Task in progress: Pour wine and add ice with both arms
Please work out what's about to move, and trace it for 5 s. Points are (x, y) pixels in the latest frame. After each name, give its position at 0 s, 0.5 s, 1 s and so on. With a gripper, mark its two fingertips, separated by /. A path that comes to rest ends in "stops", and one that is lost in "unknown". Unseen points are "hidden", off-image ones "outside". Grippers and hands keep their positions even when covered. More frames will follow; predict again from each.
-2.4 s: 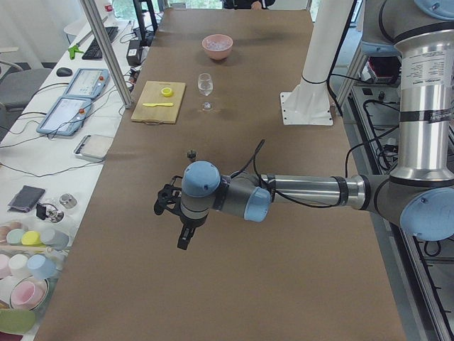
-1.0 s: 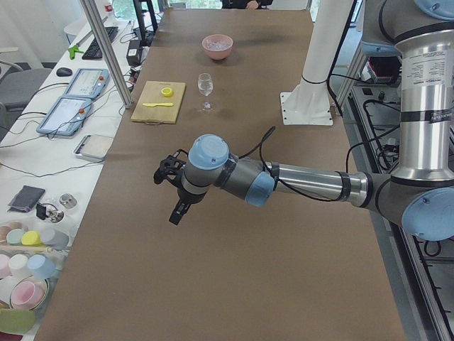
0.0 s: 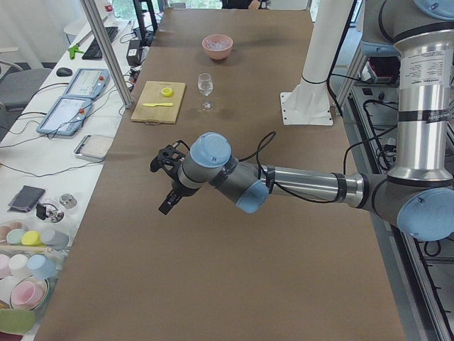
robot's left gripper: (165, 209)/(182, 189) (160, 186)/(177, 167) (172, 150)/(184, 133) (182, 140)/(190, 123) (191, 144)/(195, 129) (184, 150)/(185, 137) (185, 155)/(185, 141) (187, 159)/(186, 145) (187, 163)/(186, 149) (188, 167)/(187, 153) (190, 168)/(190, 155)

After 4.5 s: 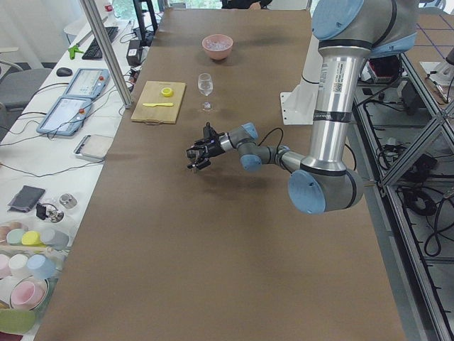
steel jigger: (192, 161) (192, 161) (192, 161) (193, 161) (193, 161) (195, 151) (196, 140) (201, 126) (209, 109) (214, 96) (212, 93)
robot's left gripper: (188, 167)/(187, 153) (190, 168)/(190, 155) (190, 168)/(189, 157) (188, 165)/(188, 161) (188, 164)/(188, 159) (189, 159)/(189, 154) (191, 146)/(192, 141) (195, 127)/(197, 123) (204, 106)/(208, 103) (210, 96)/(215, 93) (207, 94)/(212, 92)

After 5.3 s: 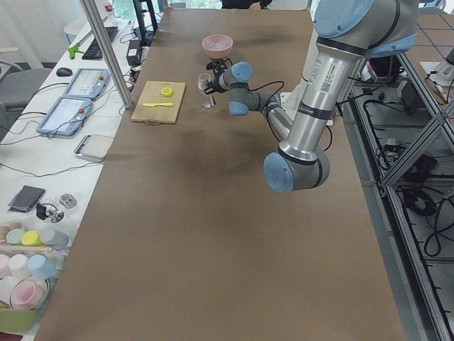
steel jigger: (211, 92) (211, 88) (211, 87) (210, 86) (210, 85) (209, 82) stops
robot's left gripper: (206, 93)/(211, 91) (206, 89)/(211, 87) (206, 87)/(210, 85) (205, 87)/(210, 85) (205, 86)/(210, 85) (205, 83)/(210, 82) stops

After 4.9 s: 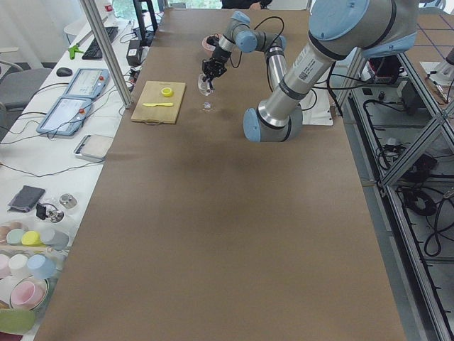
steel jigger: (209, 80) (209, 79) (210, 79) (210, 78) (210, 77) (208, 71) (203, 70) (197, 72) (192, 86) (187, 101) (182, 116)
robot's left gripper: (204, 82)/(208, 83) (204, 80)/(208, 82) (205, 79)/(209, 81) (205, 79)/(210, 82) (205, 79)/(210, 82) (205, 73)/(210, 75) (199, 68)/(204, 69) (193, 73)/(198, 73) (186, 83)/(191, 82) (185, 99)/(189, 96) (177, 120)/(179, 115)

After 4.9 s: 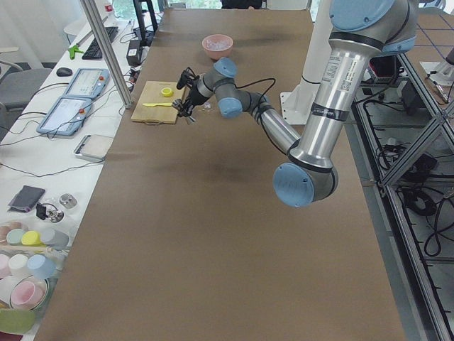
steel jigger: (183, 112) (177, 129) (179, 142) (182, 154) (182, 157) (181, 157) (181, 157) (183, 159) stops
robot's left gripper: (179, 115)/(181, 111) (173, 134)/(173, 128) (177, 153)/(177, 148) (179, 163)/(178, 159) (177, 161)/(177, 156) (176, 161)/(176, 157) (177, 161)/(177, 156) (179, 162)/(179, 156) (182, 167)/(181, 153) (185, 163)/(186, 149) (185, 156)/(188, 142)

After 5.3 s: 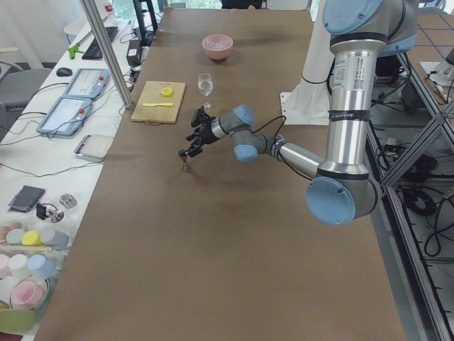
robot's left gripper: (182, 155)/(187, 141) (170, 162)/(181, 149) (162, 187)/(180, 175) (170, 232)/(186, 212) (203, 249)/(209, 222) stops
robot's right gripper: (229, 1)/outside (229, 1)/outside (229, 1)/outside (229, 1)/outside (229, 1)/outside (225, 2)/outside (221, 14)/(222, 8) (220, 31)/(220, 23) (216, 41)/(216, 34) (217, 45)/(217, 37) (218, 48)/(218, 41)

